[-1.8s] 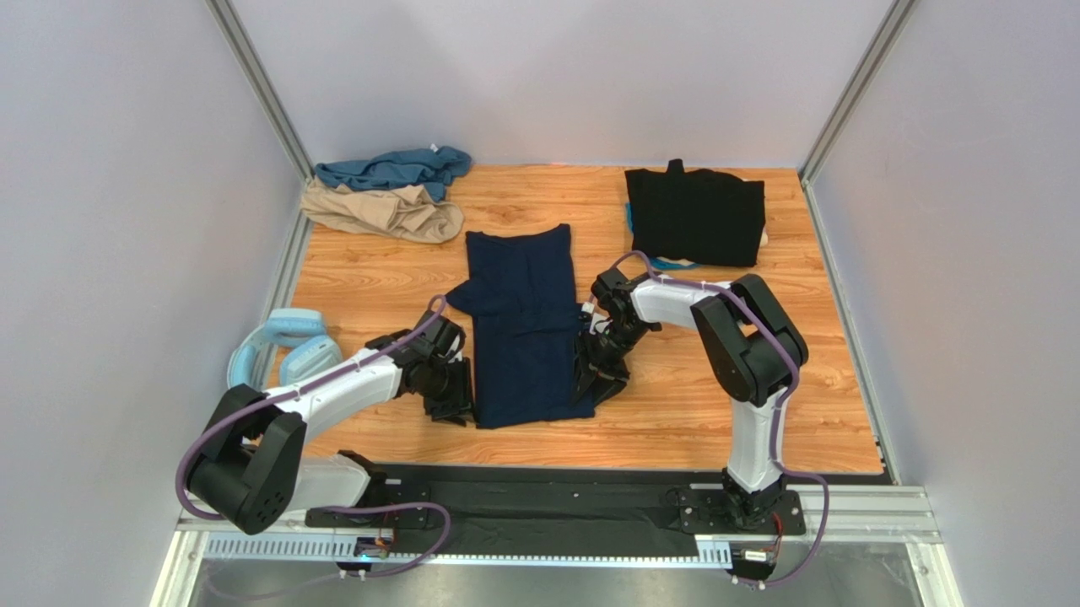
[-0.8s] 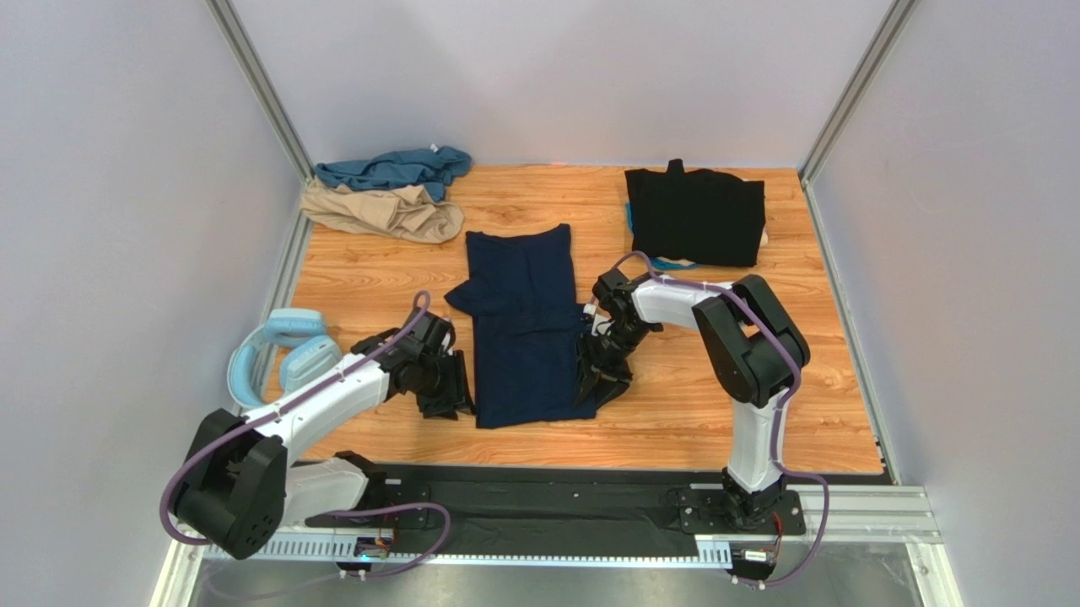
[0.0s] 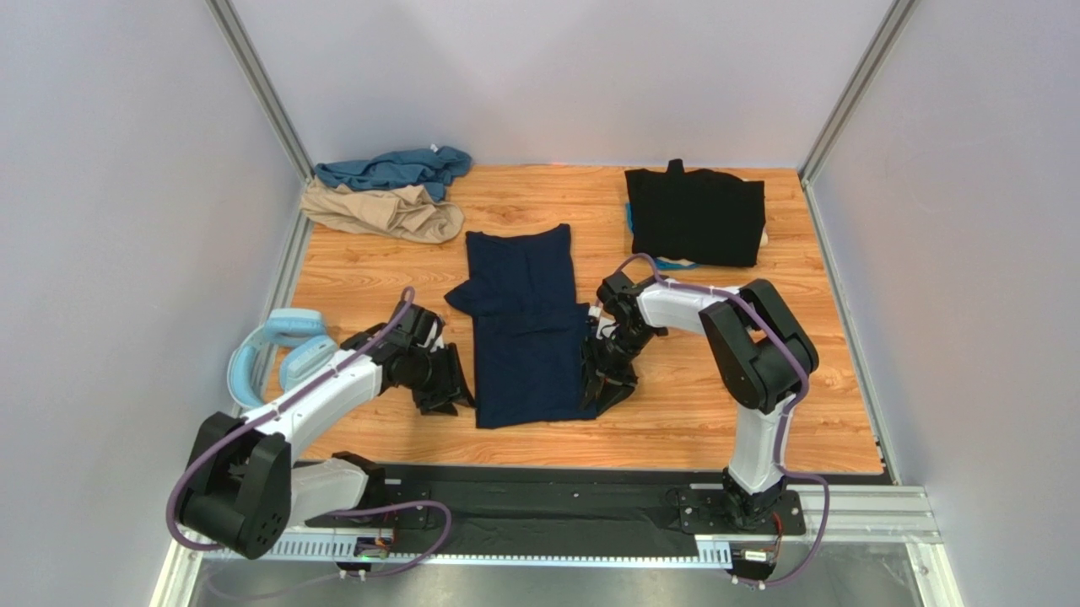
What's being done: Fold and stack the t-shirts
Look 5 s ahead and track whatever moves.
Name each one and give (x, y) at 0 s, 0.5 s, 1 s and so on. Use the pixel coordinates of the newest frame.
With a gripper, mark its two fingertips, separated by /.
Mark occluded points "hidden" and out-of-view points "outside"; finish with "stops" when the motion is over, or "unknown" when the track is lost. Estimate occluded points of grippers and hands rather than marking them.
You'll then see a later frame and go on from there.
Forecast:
navy t-shirt: (525, 327) (525, 327) (525, 327) (525, 327) (525, 327) (522, 324) (519, 304) (518, 287) (520, 265) (518, 265) (516, 279)
robot's left gripper: (458, 411)/(474, 404) (465, 413)/(480, 406) (470, 416)/(485, 409) (481, 415)/(494, 409) (485, 416)/(498, 410) (490, 414)/(490, 414) (480, 356)/(480, 356) (476, 317)/(476, 317) (472, 273)/(472, 273) (477, 266)/(477, 266) (460, 320)/(460, 320)
robot's right gripper: (580, 409)/(596, 413) (580, 409)/(596, 414) (580, 409)/(596, 414) (579, 412)/(595, 417) (577, 408)/(589, 412) (581, 407)/(581, 407) (573, 366)/(573, 366) (557, 295)/(557, 295) (555, 263)/(555, 263) (542, 264)/(542, 264) (554, 350)/(554, 350)

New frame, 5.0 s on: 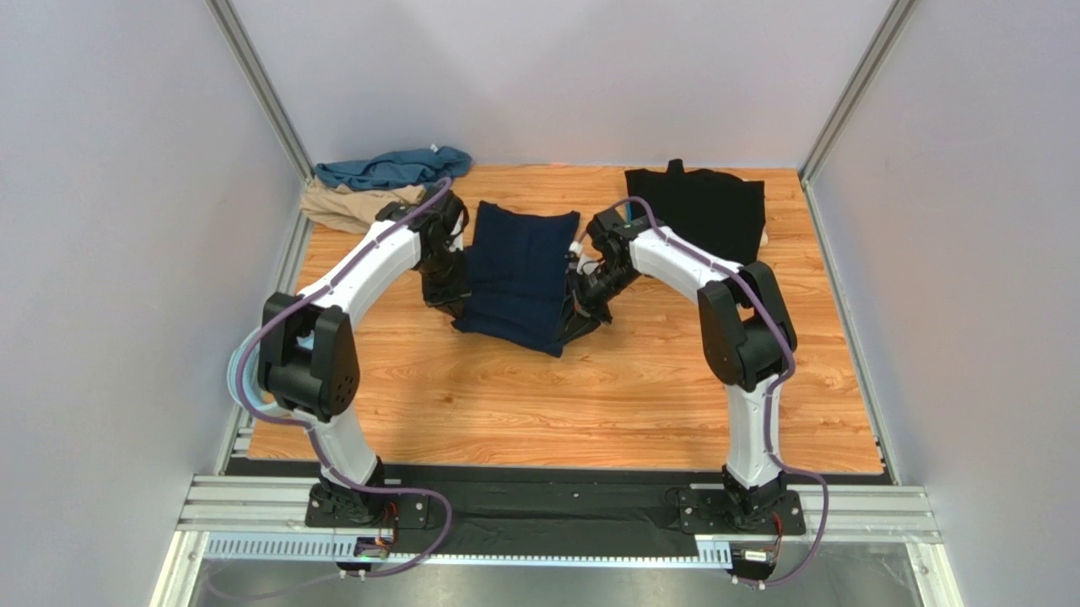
navy t-shirt: (516, 278) (513, 313) (515, 326) stops
robot's left gripper: (461, 316)/(461, 316) (453, 360)/(453, 360) (434, 375)/(442, 373) (461, 376)/(469, 376) (468, 380)/(475, 380) stops
robot's right gripper: (555, 344)/(555, 344) (546, 400)/(548, 401) (565, 416)/(573, 417) (582, 351)/(594, 352) (587, 337)/(600, 338) (573, 338)/(585, 340) (576, 338)/(576, 338) (542, 300)/(542, 300) (561, 336)/(561, 336) (558, 336)/(566, 338) (569, 299)/(578, 300)

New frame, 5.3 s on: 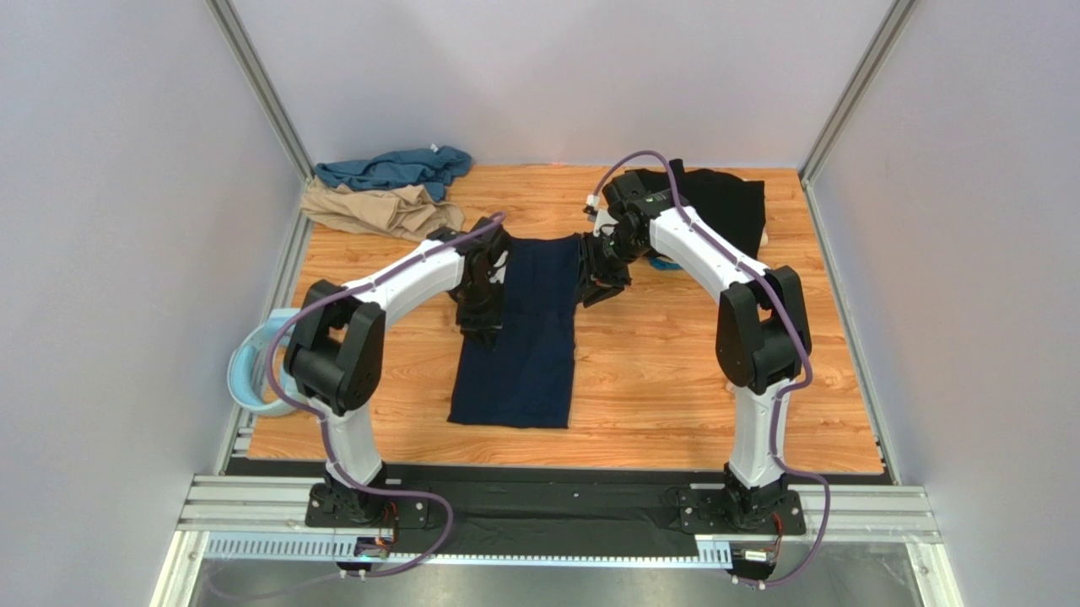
navy t-shirt: (518, 330) (516, 329) (508, 330) (501, 330) (502, 330) (503, 330) (503, 330) (503, 330) (503, 329) (504, 319) (500, 296)
robot's left gripper: (486, 347)/(493, 347) (502, 328)/(505, 329) (491, 331)/(491, 331) (470, 330)/(476, 330) (449, 376)/(463, 373) (453, 415)/(466, 409) (450, 421)/(463, 416) (457, 432)/(470, 427) (467, 430)/(467, 430) (463, 401)/(463, 401) (455, 346)/(455, 346)
robot's right gripper: (574, 303)/(583, 305) (552, 330)/(561, 331) (550, 361)/(554, 362) (540, 352)/(548, 353) (570, 382)/(585, 383) (576, 402)/(592, 403) (564, 401)/(579, 403) (555, 412)/(570, 414) (561, 413)/(561, 413) (564, 388)/(564, 388) (542, 323)/(542, 323)

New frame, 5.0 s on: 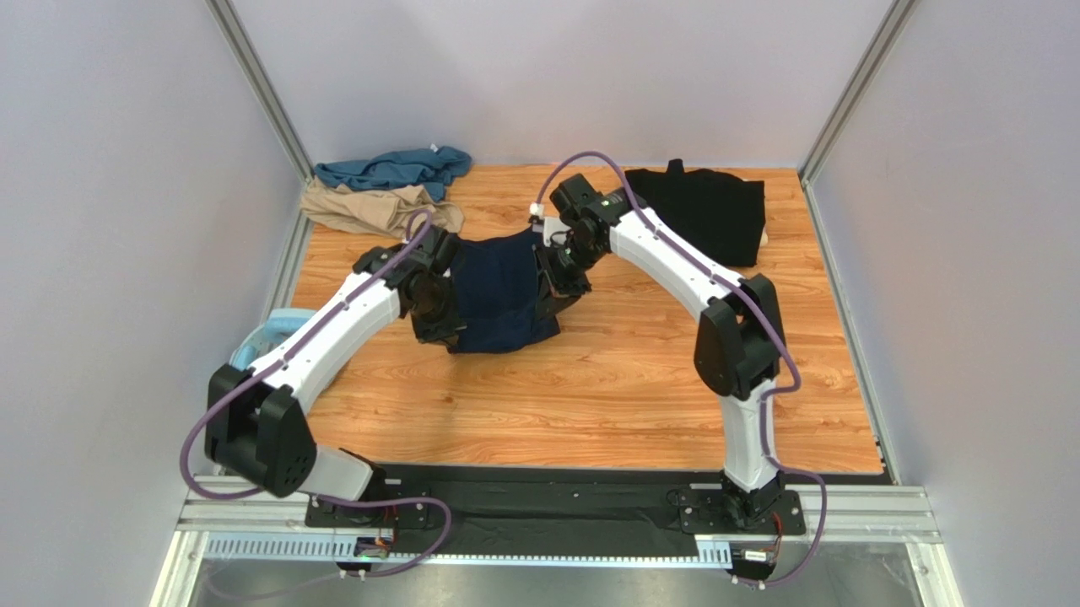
navy t-shirt: (499, 293) (493, 287) (496, 268) (493, 260) (493, 255) (493, 255) (493, 255) (500, 264) (529, 305) (536, 342) (537, 342)
robot's left gripper: (455, 343)/(455, 343) (449, 292)/(449, 292) (458, 265)/(458, 265) (456, 228)/(456, 228) (445, 236)/(454, 234) (427, 202)/(440, 199) (493, 259)/(493, 259) (501, 282)/(501, 282) (493, 348)/(493, 348) (492, 327)/(492, 327) (517, 301)/(517, 301)
robot's right gripper: (541, 319)/(541, 319) (526, 279)/(526, 279) (516, 239)/(516, 239) (505, 231)/(505, 231) (512, 203)/(522, 214) (526, 192)/(535, 204) (510, 244)/(514, 246) (533, 275)/(533, 275) (561, 340)/(561, 340) (540, 325)/(540, 325) (563, 302)/(563, 302)

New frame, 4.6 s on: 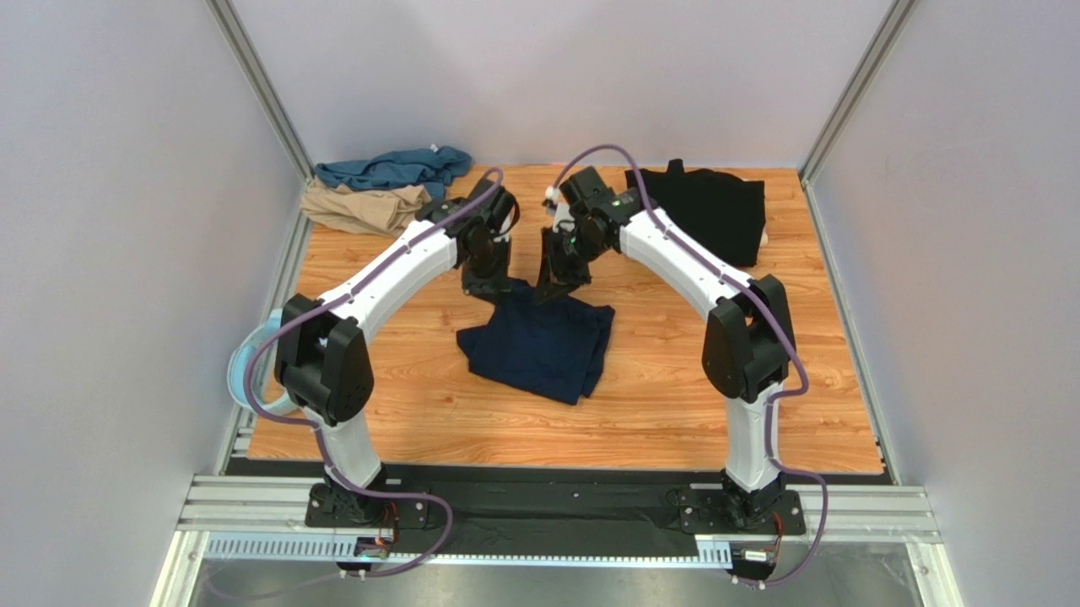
robot's left gripper: (500, 304)/(500, 304) (517, 303)/(517, 303) (527, 305)/(527, 305) (524, 308)/(524, 308) (484, 308)/(490, 308) (481, 340)/(493, 337) (460, 327)/(469, 322) (468, 325)/(478, 318) (465, 325)/(474, 318) stops
robot's right gripper: (538, 302)/(538, 302) (565, 307)/(565, 307) (587, 326)/(587, 326) (599, 316)/(599, 316) (597, 311)/(601, 312) (553, 334)/(555, 334) (554, 349)/(555, 349) (567, 337)/(569, 337) (603, 338)/(616, 341) (615, 386)/(634, 396) (597, 371)/(614, 383)

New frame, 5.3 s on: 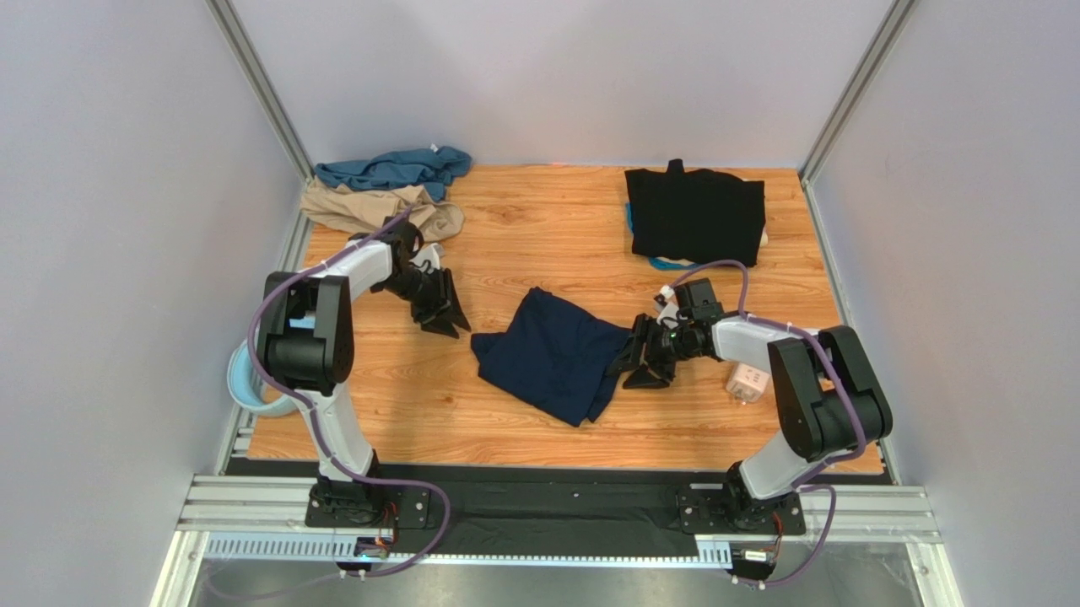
navy t-shirt: (553, 356) (553, 356) (553, 356) (547, 358) (535, 361) (529, 361) (523, 351) (552, 286) (572, 243) (624, 210) (668, 189)
robot's left gripper: (460, 334)/(470, 329) (469, 337)/(478, 332) (471, 339)/(481, 336) (478, 341)/(487, 337) (492, 362)/(502, 359) (492, 365)/(502, 362) (489, 364)/(500, 361) (420, 327)/(434, 324) (416, 350)/(430, 348) (419, 356)/(431, 354) (431, 362)/(443, 361)
robot's right gripper: (607, 372)/(622, 384) (617, 364)/(630, 377) (609, 351)/(620, 366) (592, 361)/(606, 376) (572, 368)/(588, 383) (551, 365)/(565, 377) (562, 361)/(562, 361) (584, 280)/(585, 281) (604, 245)/(604, 245) (642, 206)/(643, 206) (705, 189)/(705, 190)

